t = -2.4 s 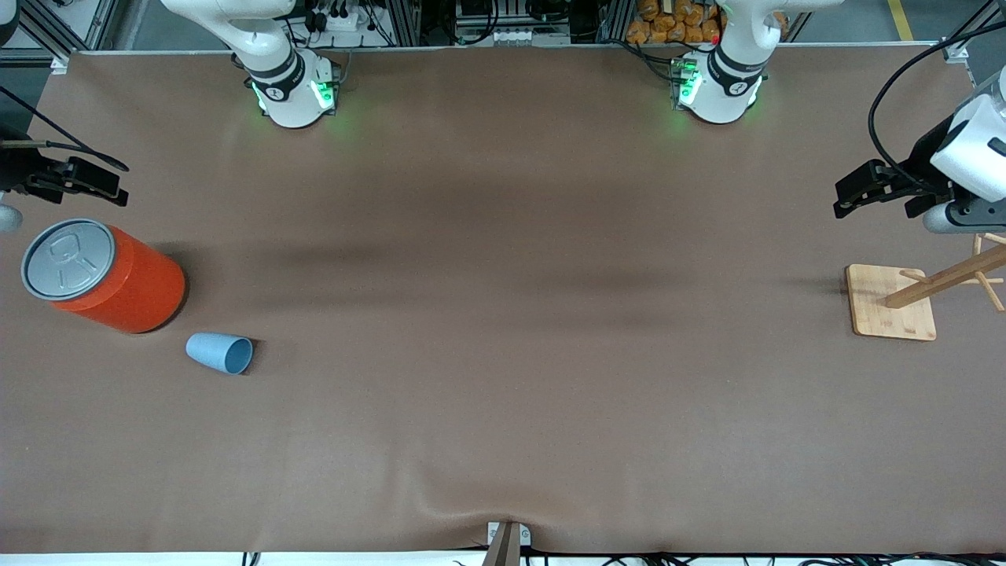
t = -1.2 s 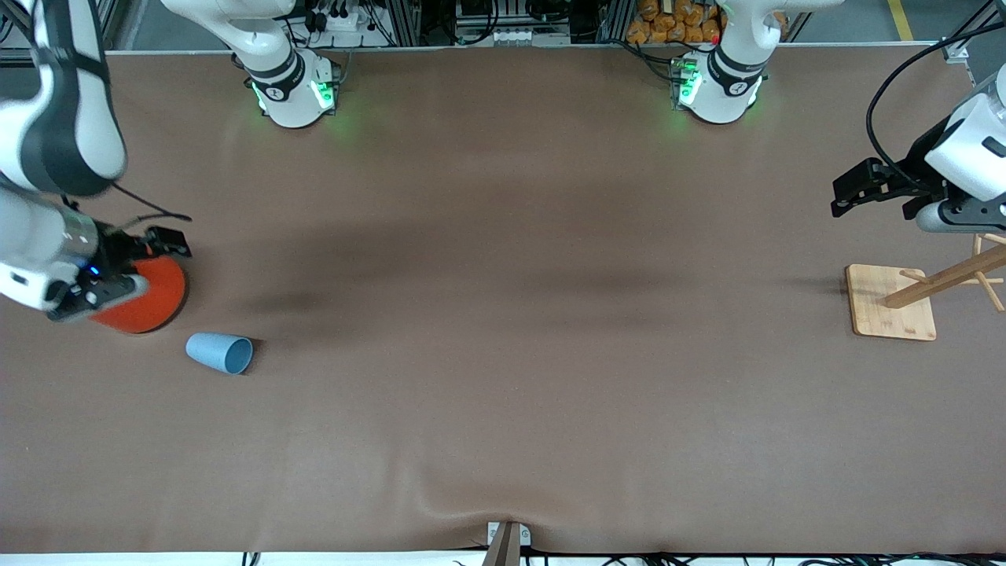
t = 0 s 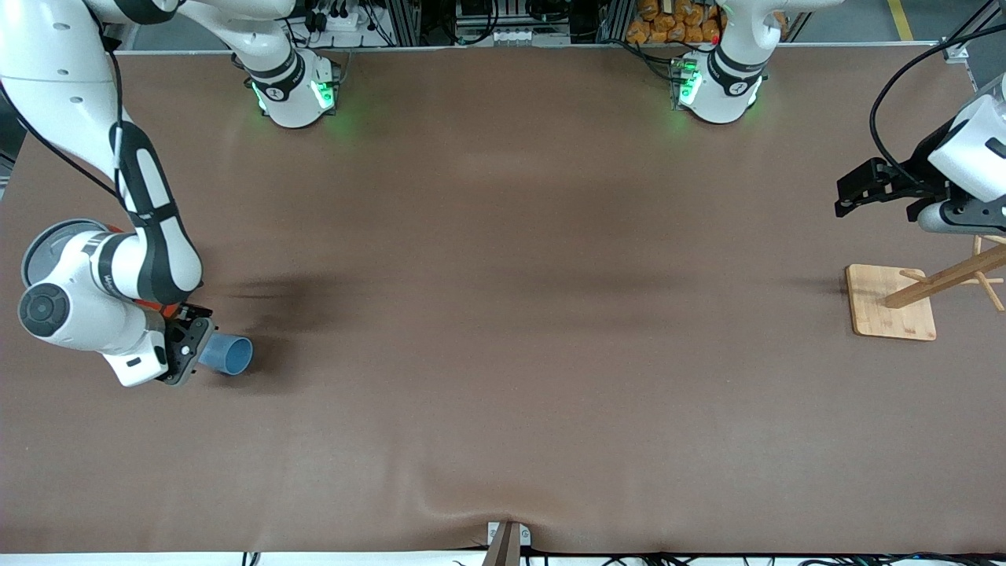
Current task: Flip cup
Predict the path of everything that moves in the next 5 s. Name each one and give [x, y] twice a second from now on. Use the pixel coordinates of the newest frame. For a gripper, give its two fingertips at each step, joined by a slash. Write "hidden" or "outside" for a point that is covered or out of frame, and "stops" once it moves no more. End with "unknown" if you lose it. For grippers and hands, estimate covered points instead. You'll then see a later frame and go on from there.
blue plastic cup: [220, 352] [221, 356] [227, 357] [274, 350] [358, 341] [397, 323] [436, 306] [468, 291] stops
robot's left gripper: [840, 212]/[905, 215] [839, 212]/[905, 216] [839, 212]/[905, 216] [839, 212]/[904, 216] [836, 214]/[902, 217] [835, 214]/[901, 218] [833, 215]/[898, 218] [828, 216]/[892, 220] [754, 231]/[803, 240] [640, 254]/[676, 264] [573, 261]/[601, 267]
robot's right gripper: [189, 369]/[211, 329] [200, 372]/[221, 333] [213, 369]/[230, 339] [252, 367]/[265, 333] [369, 356]/[372, 321] [464, 315]/[461, 283] [465, 315]/[463, 277] [438, 302]/[446, 259] [290, 326]/[322, 282] [125, 294]/[170, 258] [68, 252]/[120, 226]

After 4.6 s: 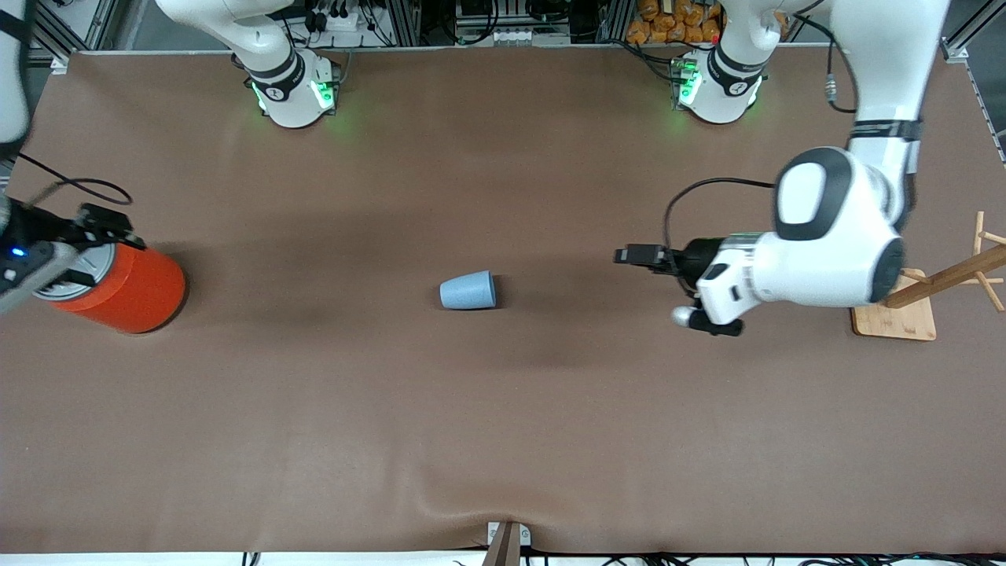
blue plastic cup: [468, 291] [468, 291] [468, 291] [468, 291] [468, 291] [468, 291] [469, 292] [474, 297] [543, 300] [623, 300] [689, 299]
robot's left gripper: [616, 257]/[652, 266] [560, 266]/[587, 272] [506, 263]/[531, 267] [488, 278]/[509, 282] [478, 284]/[498, 287] [471, 289]/[488, 292] [470, 291]/[473, 291] [470, 298]/[471, 298] [534, 297]/[536, 297] [674, 302]/[676, 303] [737, 293]/[739, 293]
robot's right gripper: [95, 280]/[141, 246] [81, 237]/[136, 216] [69, 190]/[130, 190] [57, 187]/[118, 190] [44, 196]/[105, 200] [40, 198]/[102, 202] [38, 201]/[100, 206] [42, 203]/[104, 207] stops

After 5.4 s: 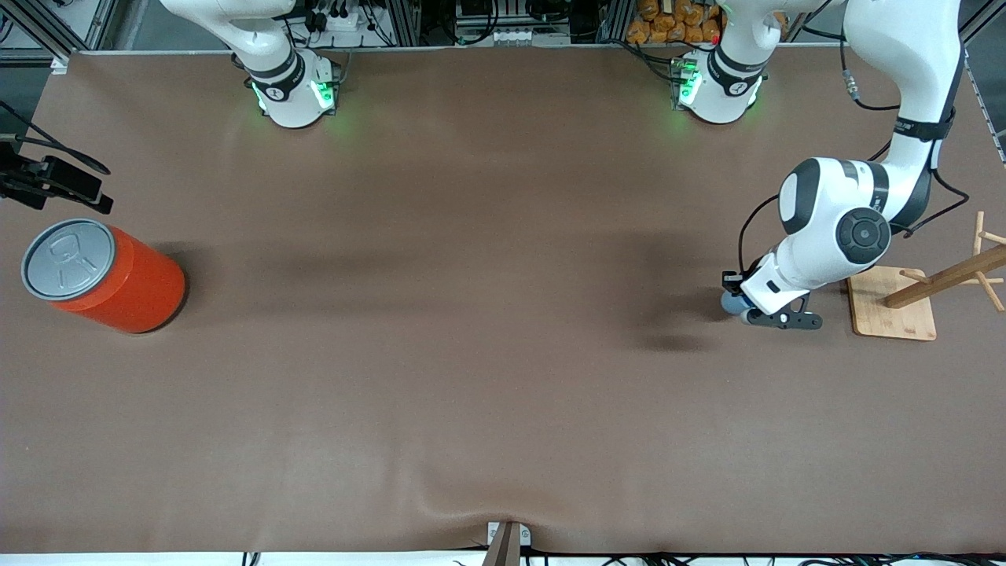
robot's left gripper: [734, 292]/[738, 293] [721, 297]/[755, 300] [738, 299]/[788, 304] [759, 299]/[813, 305] [785, 287]/[845, 293] [839, 194]/[907, 199] [864, 155]/[935, 158] [862, 187]/[932, 189] [873, 187]/[945, 192] stops

